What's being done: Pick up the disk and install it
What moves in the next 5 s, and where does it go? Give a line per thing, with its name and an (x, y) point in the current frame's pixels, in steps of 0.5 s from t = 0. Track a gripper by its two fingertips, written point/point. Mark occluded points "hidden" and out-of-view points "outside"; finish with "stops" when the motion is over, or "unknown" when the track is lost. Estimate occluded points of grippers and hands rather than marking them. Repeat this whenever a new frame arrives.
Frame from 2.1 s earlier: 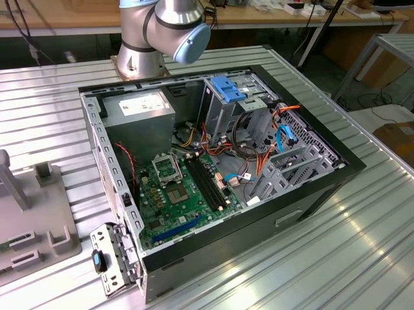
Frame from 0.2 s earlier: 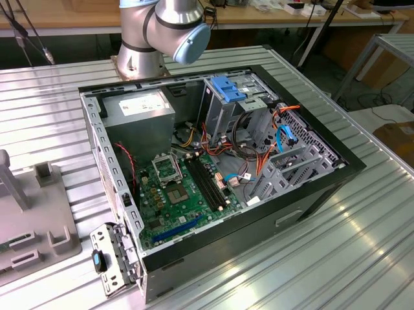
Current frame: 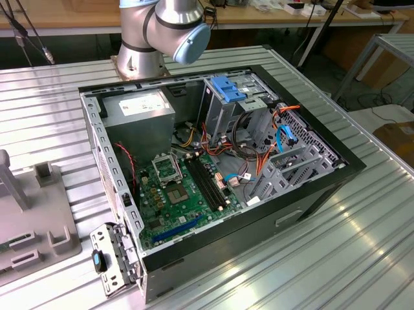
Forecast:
hard disk in blue caddy: hidden hidden hidden hidden hidden hidden hidden (8, 57) (20, 55) (33, 54) (46, 53)
gripper: outside outside outside outside outside outside outside outside outside outside (19, 20)/(23, 33)

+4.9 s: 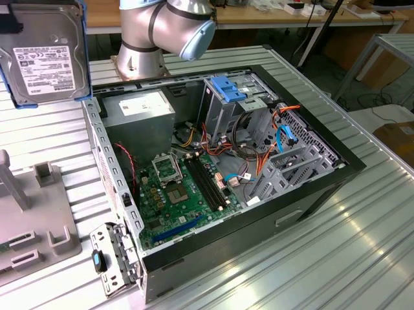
hard disk in blue caddy: (43, 53) (59, 51) (74, 50) (89, 48) (96, 47) (105, 46) (112, 46) (121, 46) (133, 47) (145, 48) (154, 49)
gripper: (12, 21)/(15, 33) (38, 20)/(41, 31) (53, 19)/(57, 31) (66, 18)/(72, 30) (76, 18)/(82, 29) (86, 18)/(92, 29) (92, 18)/(99, 28) (100, 17)/(106, 28) (129, 16)/(136, 26) (133, 20)/(140, 30) (138, 24)/(146, 35)

